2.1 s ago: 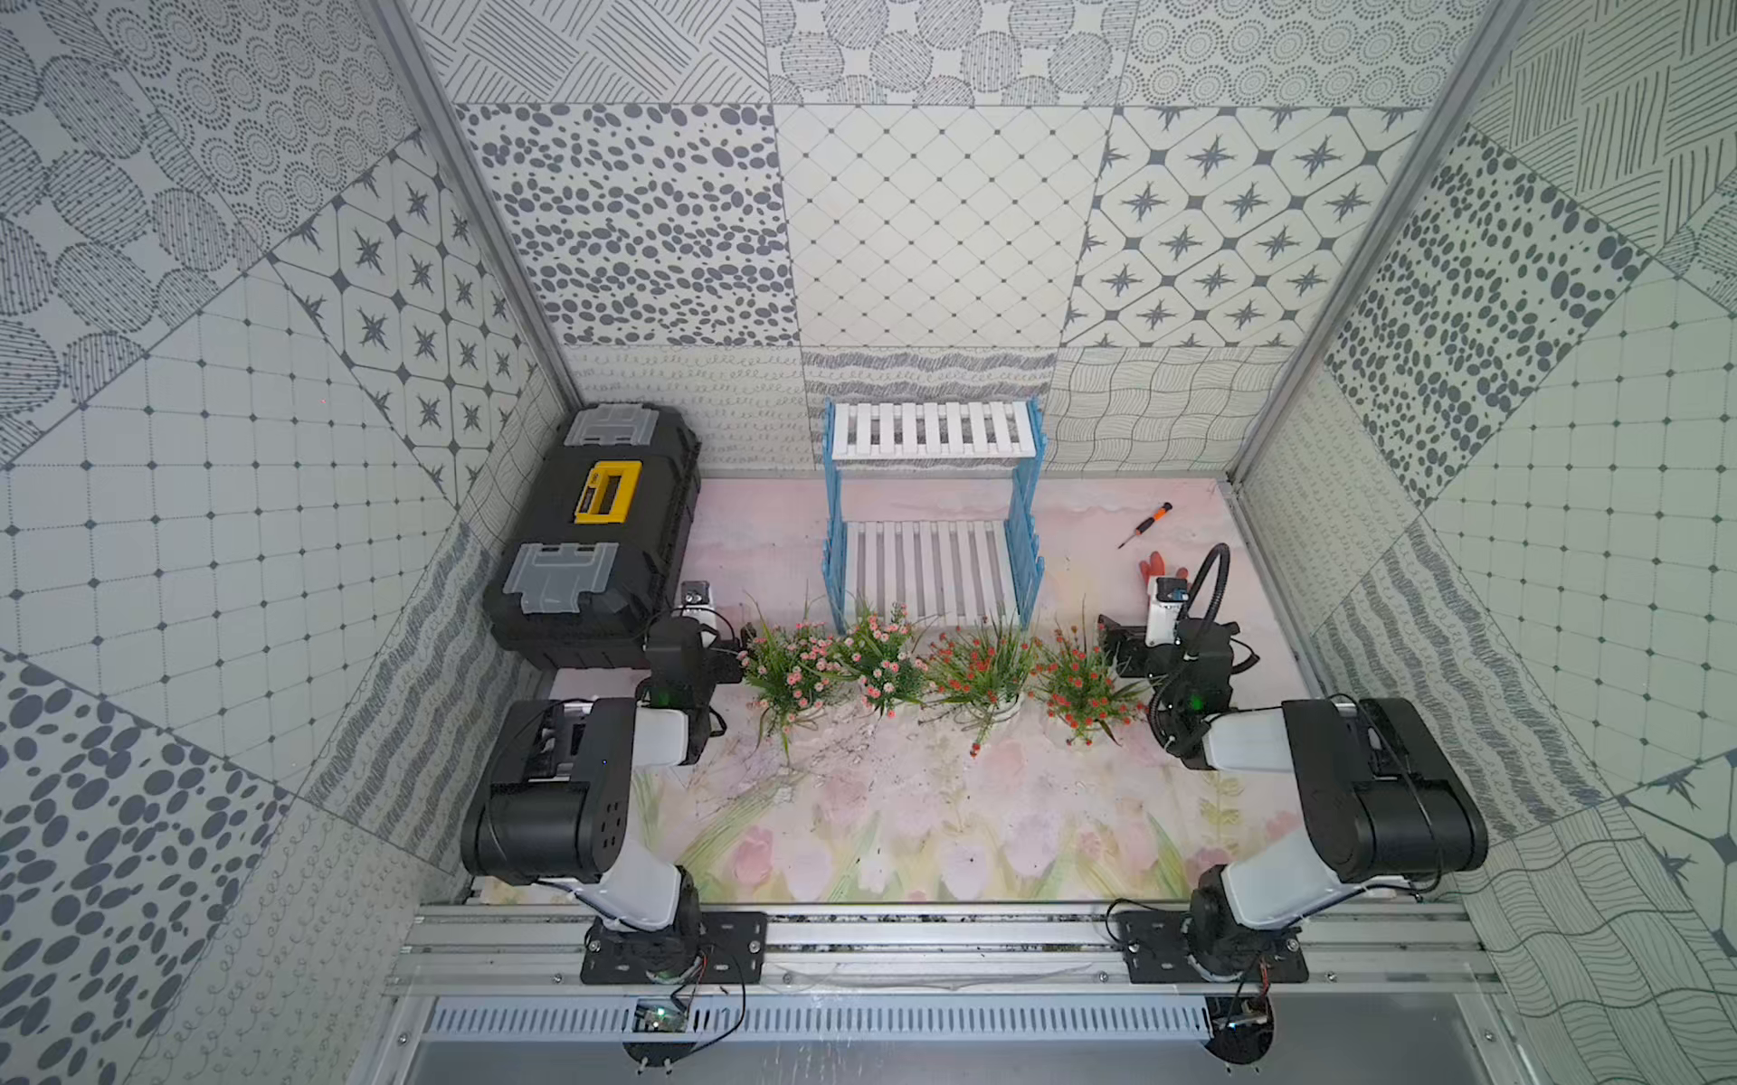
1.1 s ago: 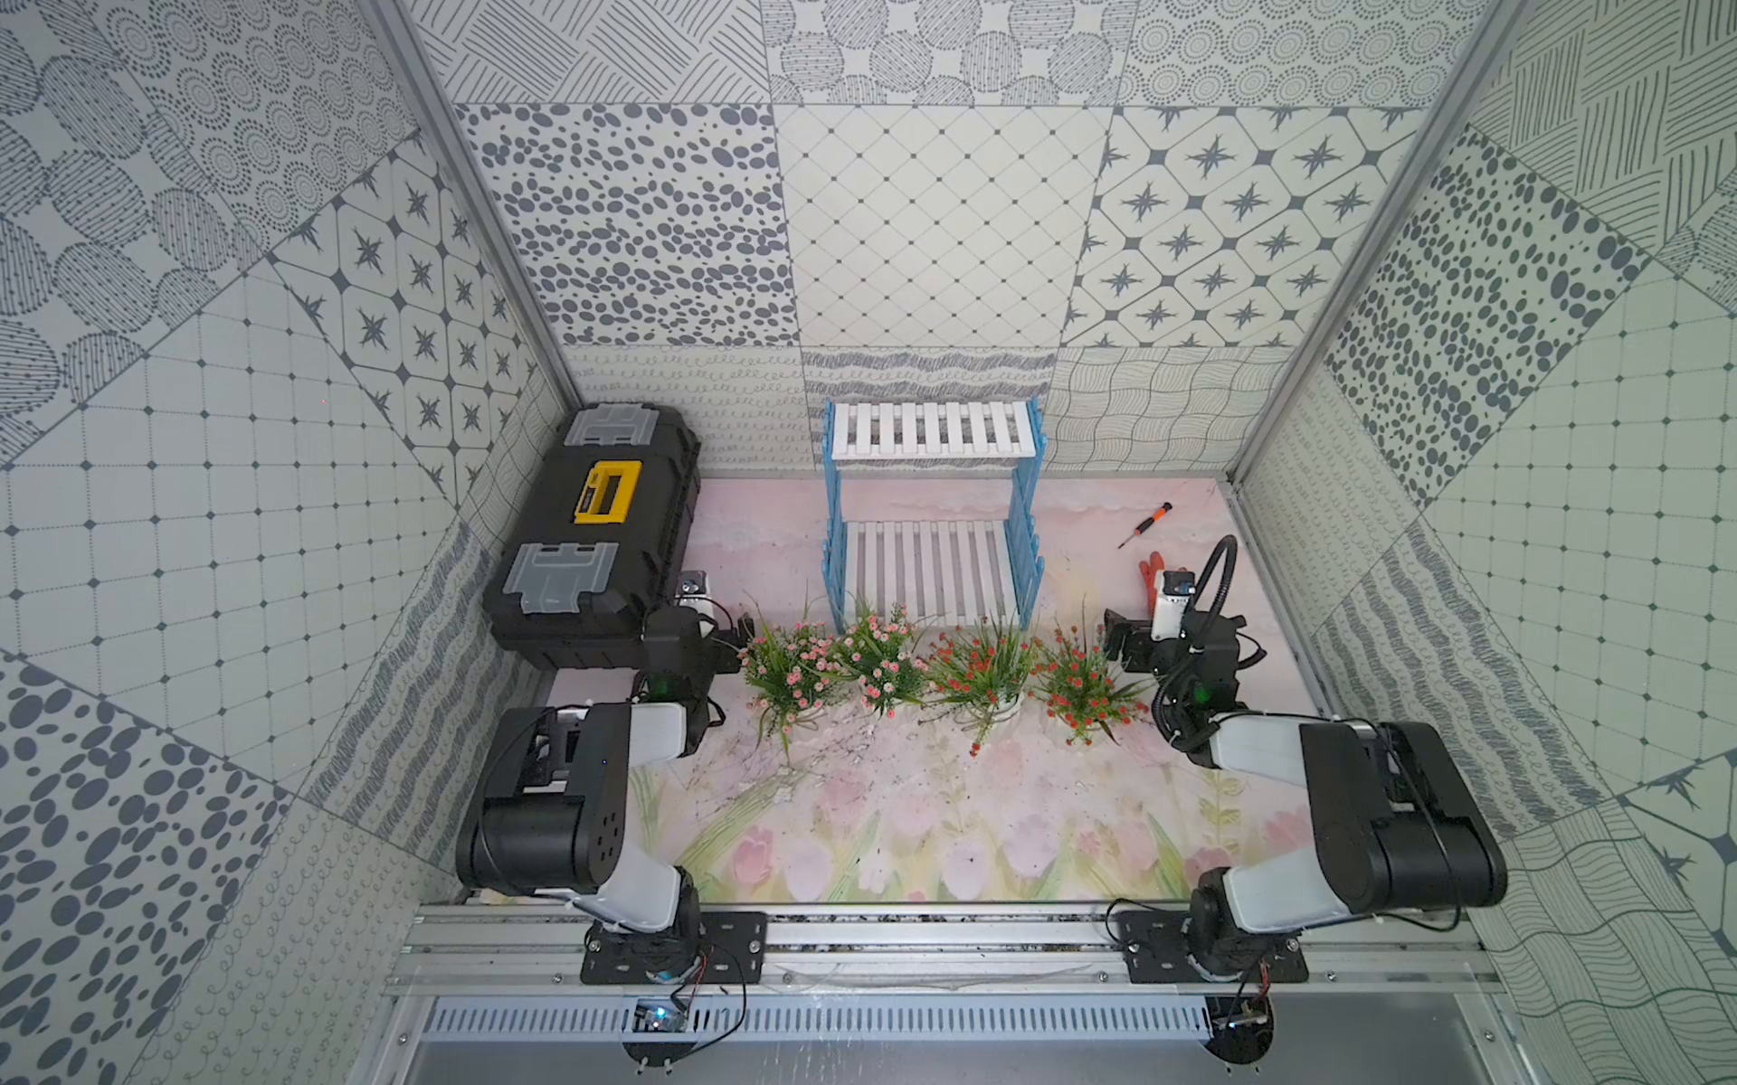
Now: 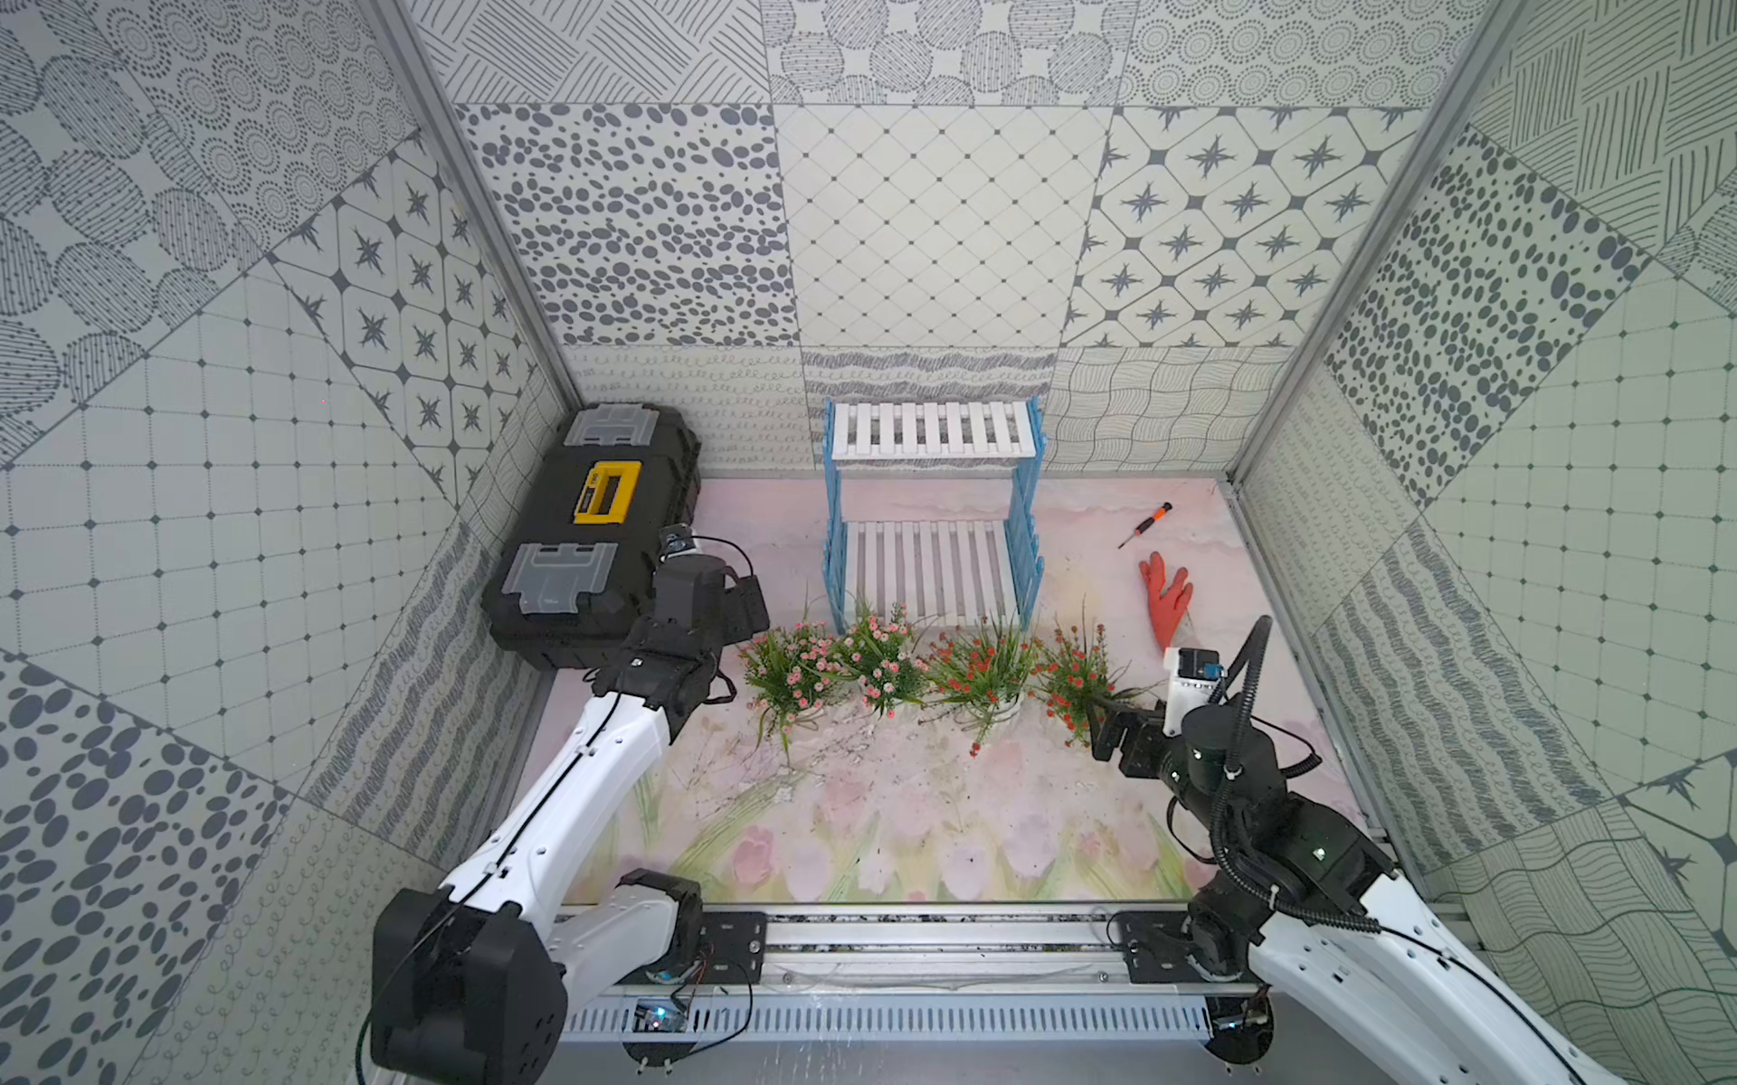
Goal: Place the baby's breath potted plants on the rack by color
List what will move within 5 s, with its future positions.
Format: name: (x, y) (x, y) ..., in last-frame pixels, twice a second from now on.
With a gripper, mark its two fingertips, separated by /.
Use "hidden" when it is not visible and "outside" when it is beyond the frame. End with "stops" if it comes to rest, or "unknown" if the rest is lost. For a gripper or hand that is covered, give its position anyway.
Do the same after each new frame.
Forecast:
robot's right gripper: (1087, 701)/(1153, 707) (1046, 765)/(1113, 764) (1039, 754)/(1106, 754) (1031, 734)/(1100, 733) (1034, 715)/(1103, 721) (1040, 708)/(1108, 717) (1042, 690)/(1109, 703) stops

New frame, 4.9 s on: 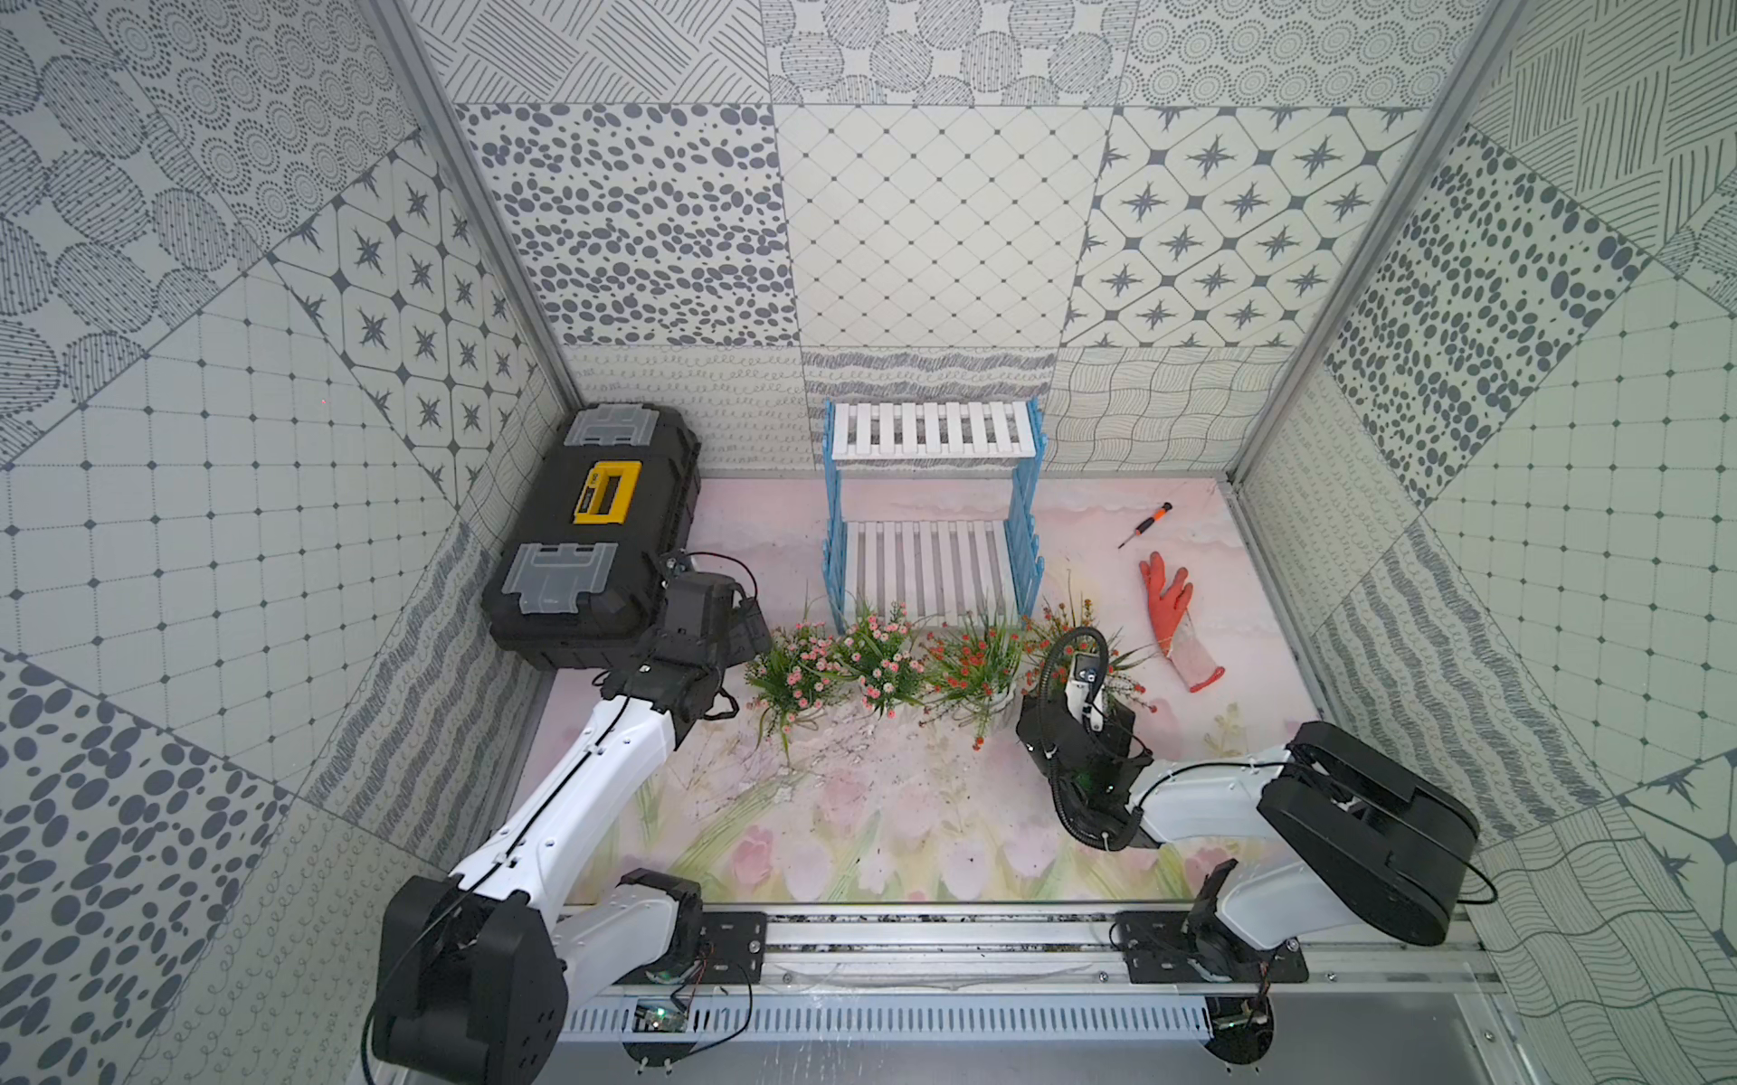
red-flowered plant in white pot: (1083, 675) (1083, 670) (1083, 665) (1079, 655) (1078, 654) (1080, 654) (1084, 642) (1085, 619) (1066, 582) (1017, 531) (987, 471)
robot's right gripper: (1039, 688)/(1107, 699) (1034, 672)/(1100, 681) (1038, 656)/(1105, 667) (1038, 651)/(1104, 662) (1036, 645)/(1100, 655) (1039, 647)/(1103, 659) (1046, 643)/(1112, 654) (1052, 632)/(1123, 637) (1028, 602)/(1099, 598) (981, 552)/(1047, 544) (957, 495)/(1022, 487)

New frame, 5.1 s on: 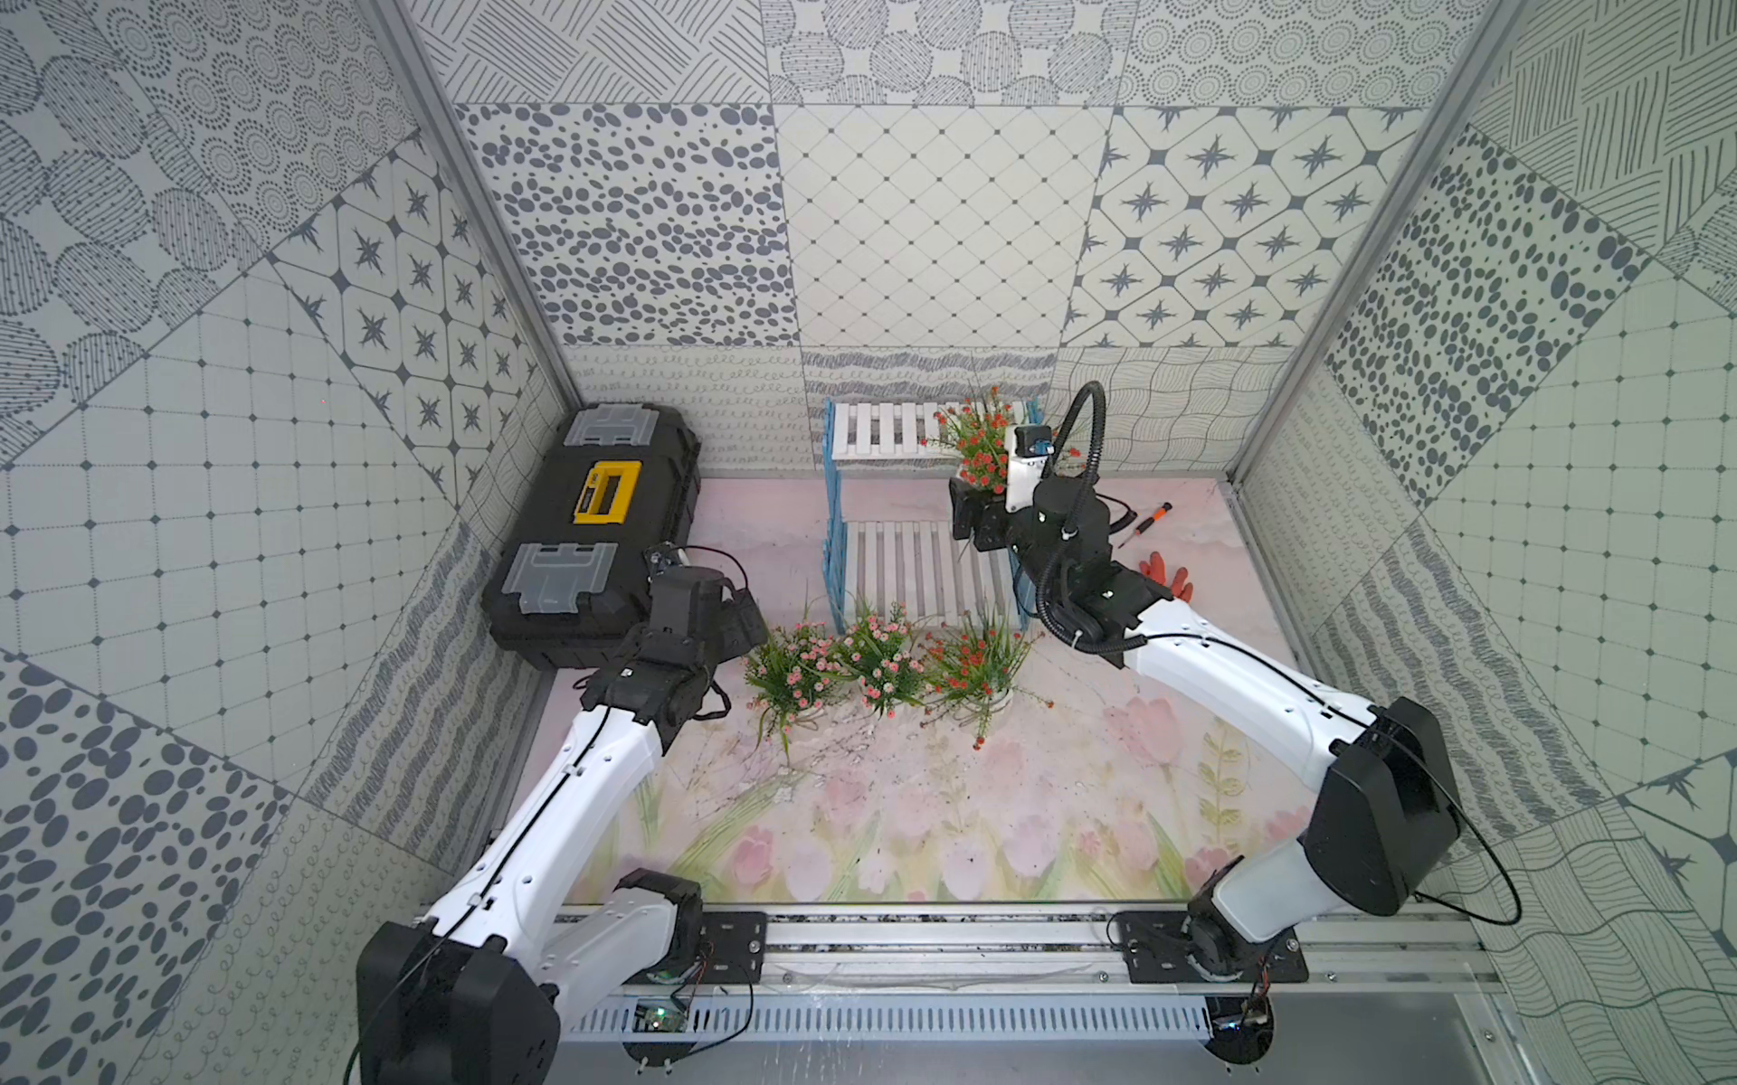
red-flowered plant in white pot: (982, 458) (992, 388) (991, 346) (989, 348) (988, 358) (988, 363) (993, 368) stops
robot's right gripper: (953, 479)/(1019, 470) (957, 412)/(1022, 403) (963, 371)/(1027, 361) (959, 392)/(1021, 381) (961, 391)/(1024, 380) (961, 392)/(1024, 380) (959, 393)/(1024, 380) (977, 413)/(1044, 399) (986, 510)/(1053, 489) (989, 696)/(1049, 662) (981, 771)/(1038, 736)

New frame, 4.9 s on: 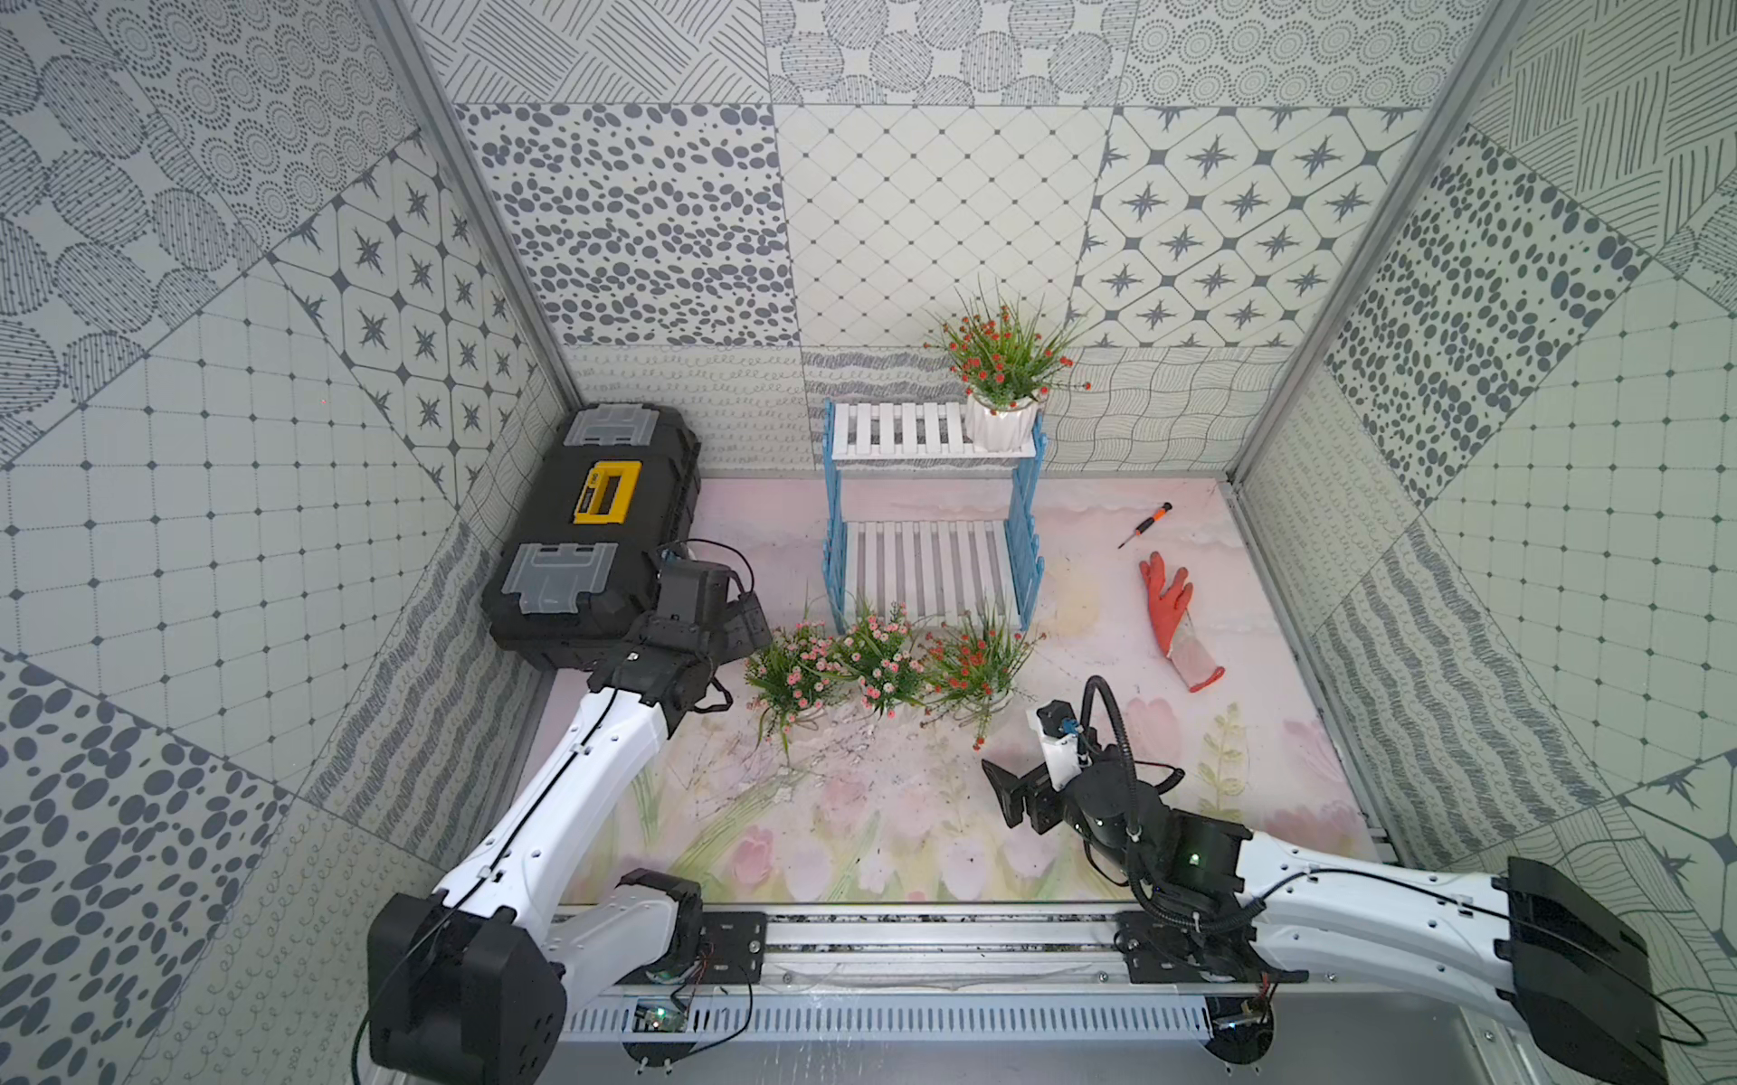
red-flowered plant in white pot: (977, 670) (977, 670) (977, 670) (974, 667) (972, 662) (972, 662) (991, 643) (969, 518) (923, 427) (888, 376) (866, 366)
robot's right gripper: (984, 764)/(1041, 729) (965, 770)/(1021, 732) (956, 729)/(1012, 695) (941, 697)/(998, 666) (941, 680)/(996, 653) (944, 678)/(999, 653) (960, 661)/(1020, 634) (945, 522)/(1009, 498) (880, 472)/(936, 450) (857, 408)/(915, 382) (838, 406)/(895, 379)

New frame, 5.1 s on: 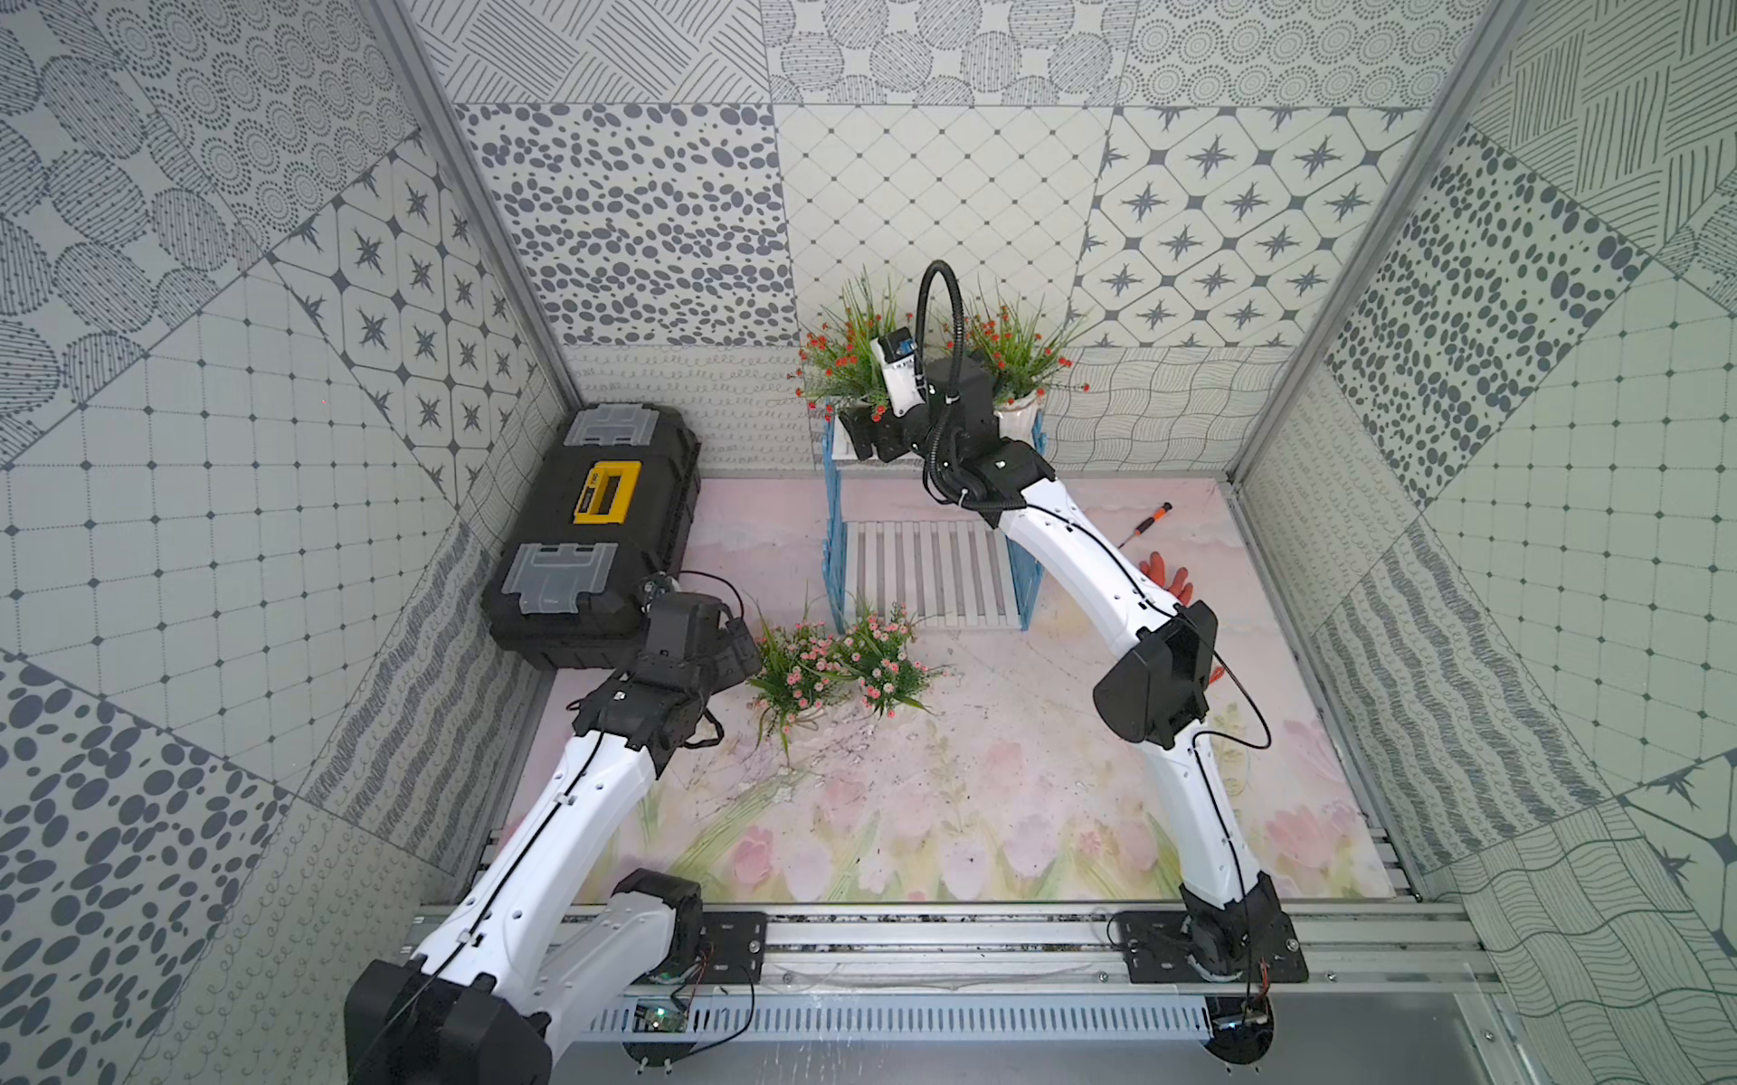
robot's left gripper: (670, 665)/(739, 636) (674, 669)/(742, 640) (674, 669)/(742, 640) (674, 666)/(742, 638) (673, 660)/(741, 632) (673, 649)/(744, 624) (700, 702)/(769, 681) (757, 766)/(826, 766) (763, 761)/(830, 773) (761, 718)/(829, 728) (770, 694)/(837, 707)
robot's right gripper: (840, 408)/(896, 382) (854, 403)/(911, 379) (855, 404)/(913, 378) (857, 399)/(917, 371) (887, 421)/(951, 391) (958, 548)/(1024, 519) (981, 575)/(1048, 555) (972, 575)/(1039, 555) stops

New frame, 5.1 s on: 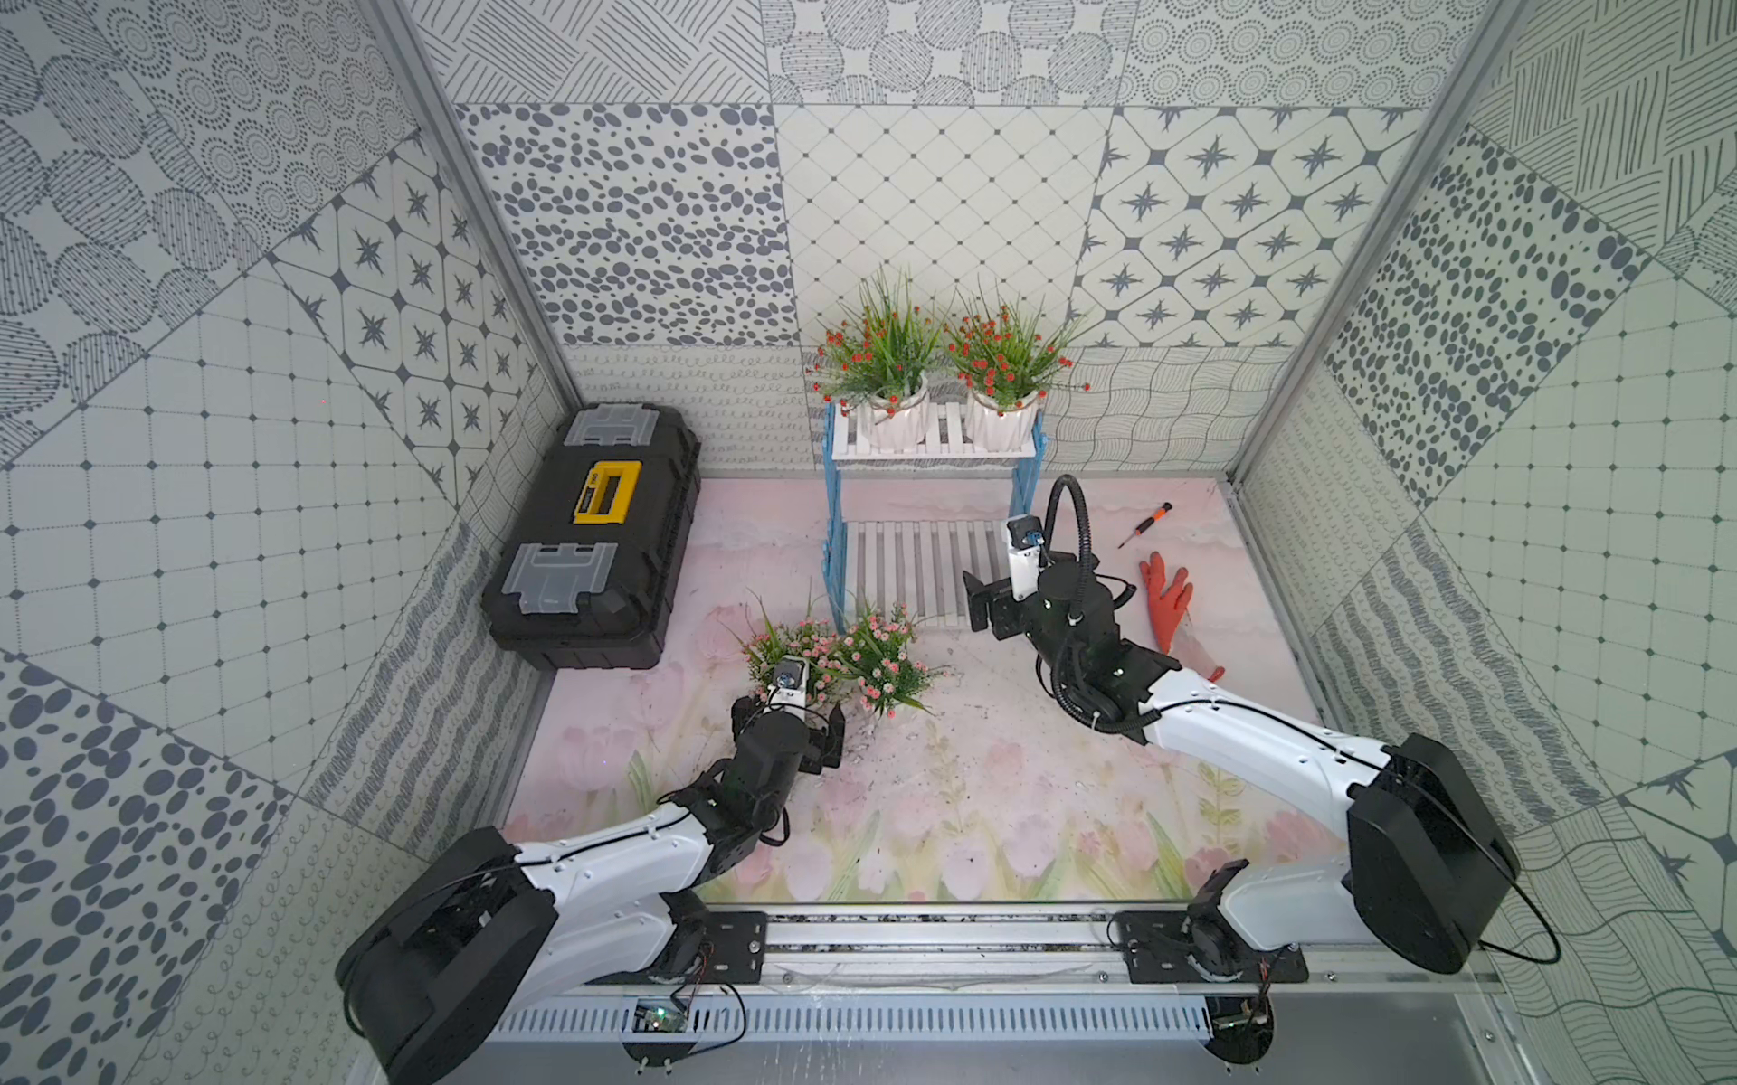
pink-flowered plant in white pot: (792, 667) (794, 666) (795, 665) (794, 661) (789, 653) (784, 649) (785, 646) (796, 607) (842, 560) (911, 528) (974, 505)
robot's left gripper: (770, 691)/(836, 704) (771, 688)/(837, 699) (775, 676)/(838, 685) (775, 672)/(835, 679) (767, 663)/(829, 668) (764, 674)/(826, 682) (760, 669)/(822, 676) (760, 629)/(827, 636) (804, 572)/(870, 586) (871, 532)/(933, 552) (952, 511)/(1009, 535)
robot's right gripper: (966, 574)/(1031, 552) (966, 574)/(1031, 553) (966, 574)/(1031, 553) (965, 576)/(1030, 555) (966, 580)/(1031, 559) (967, 582)/(1031, 560) (966, 582)/(1031, 560) (966, 581)/(1031, 559) (981, 568)/(1049, 548) (1032, 556)/(1108, 544) (1062, 568)/(1142, 559)

